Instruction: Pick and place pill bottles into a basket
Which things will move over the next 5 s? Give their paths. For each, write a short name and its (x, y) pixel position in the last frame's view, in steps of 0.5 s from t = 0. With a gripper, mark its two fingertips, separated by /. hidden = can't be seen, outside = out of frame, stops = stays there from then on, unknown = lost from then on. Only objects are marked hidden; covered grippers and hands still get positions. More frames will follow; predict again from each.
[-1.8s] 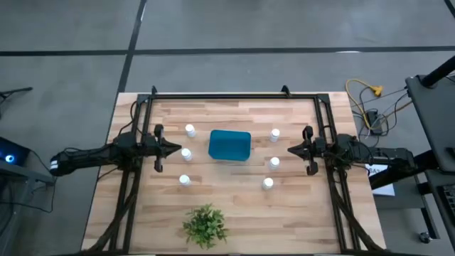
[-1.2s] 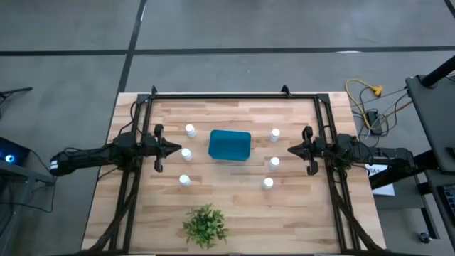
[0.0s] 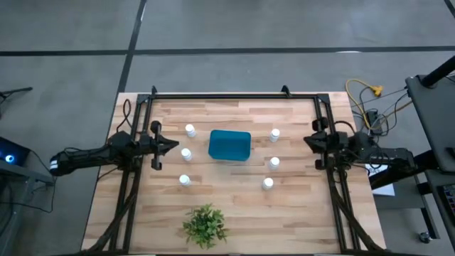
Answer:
robot's right gripper: (304, 138)/(304, 138) (307, 133)/(307, 133) (293, 134)/(293, 134) (280, 139)/(280, 139) (278, 147)/(278, 147) (279, 153)/(277, 148) (280, 157)/(275, 148) (280, 164)/(276, 155) (278, 165)/(273, 156) (275, 167)/(271, 159) (275, 170)/(271, 162)

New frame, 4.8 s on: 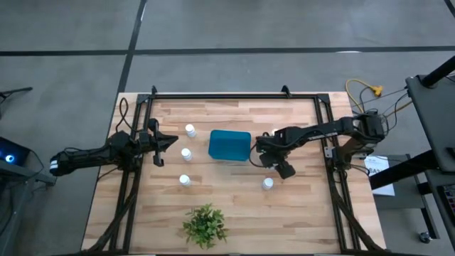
white pill bottle: (274, 164) (274, 164) (274, 164) (271, 162) (263, 155) (251, 145) hidden hidden hidden hidden hidden
robot's right gripper: (275, 169)/(271, 161) (275, 169)/(271, 162) (275, 169)/(272, 163) (273, 166)/(269, 160) (262, 158)/(259, 151) (250, 146)/(250, 139) (238, 135)/(239, 128) (238, 138)/(239, 131) (241, 144)/(242, 138) stops

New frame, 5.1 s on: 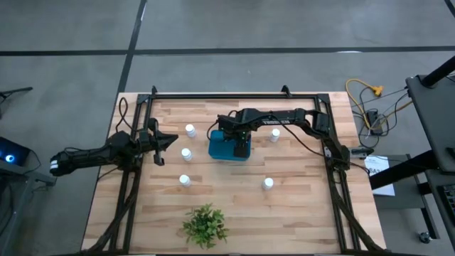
robot's right gripper: (241, 146)/(242, 140) (242, 147)/(243, 139) (242, 147)/(243, 137) (242, 147)/(243, 136) (239, 143)/(240, 132) (235, 148)/(235, 138) (237, 156)/(236, 146) (245, 165)/(242, 155) (256, 169)/(253, 159) (259, 177)/(255, 167) (268, 185)/(261, 176)

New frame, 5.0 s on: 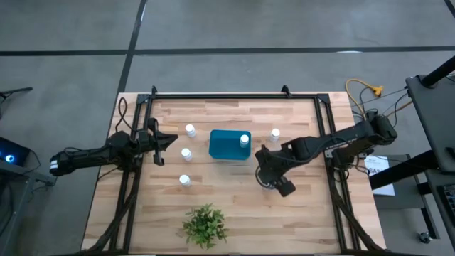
white pill bottle: (267, 184) hidden hidden hidden hidden hidden hidden hidden hidden hidden (247, 150)
robot's right gripper: (268, 185)/(261, 176) (267, 187)/(261, 178) (269, 190)/(263, 181) (269, 190)/(263, 181) (268, 191)/(262, 182) (269, 189)/(263, 181) (268, 188)/(264, 181) (266, 181)/(262, 175) (256, 175)/(253, 168) (251, 159)/(249, 153) (245, 153)/(243, 146)

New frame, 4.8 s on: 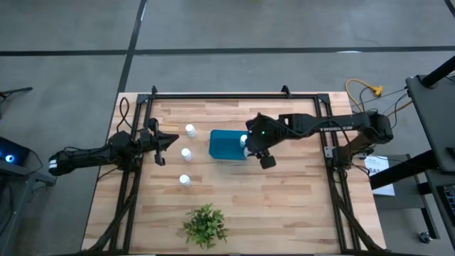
robot's right gripper: (247, 155)/(245, 148) (243, 151)/(241, 144) (242, 147)/(241, 140) (241, 149)/(239, 142) (241, 151)/(239, 145) (242, 152)/(240, 146) (243, 153)/(241, 146) (242, 152)/(240, 145) (241, 150)/(240, 143) (250, 147)/(248, 139) (269, 142)/(267, 133)

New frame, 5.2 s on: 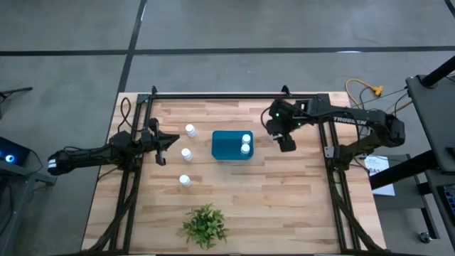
white pill bottle: (274, 135) (274, 135) (274, 135) (274, 135) (274, 135) (274, 135) (274, 135) (274, 135) (274, 133) (275, 132) (276, 126)
robot's right gripper: (274, 139)/(271, 129) (275, 134)/(273, 123) (276, 138)/(273, 128) (276, 139)/(273, 129) (275, 137)/(273, 128) (274, 137)/(272, 128) (274, 141)/(272, 132) (274, 140)/(272, 132) (274, 139)/(272, 133) (274, 136)/(273, 129) (274, 129)/(273, 122)

